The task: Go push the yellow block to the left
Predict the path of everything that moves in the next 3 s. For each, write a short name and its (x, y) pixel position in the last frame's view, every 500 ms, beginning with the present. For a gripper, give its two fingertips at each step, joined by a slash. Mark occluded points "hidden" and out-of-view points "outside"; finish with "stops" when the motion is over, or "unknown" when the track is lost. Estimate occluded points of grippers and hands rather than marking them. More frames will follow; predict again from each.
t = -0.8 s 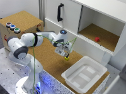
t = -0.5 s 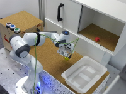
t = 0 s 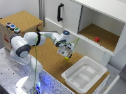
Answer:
yellow block: (67, 59) (67, 59) (67, 59) (67, 59) (66, 58) (65, 58) (63, 57)
robot gripper: (65, 55)/(66, 55) (66, 55)/(67, 55) (68, 56)/(69, 57) (70, 58)/(71, 58) (70, 59)/(70, 59) (67, 58)/(68, 58) (65, 57)/(66, 57)

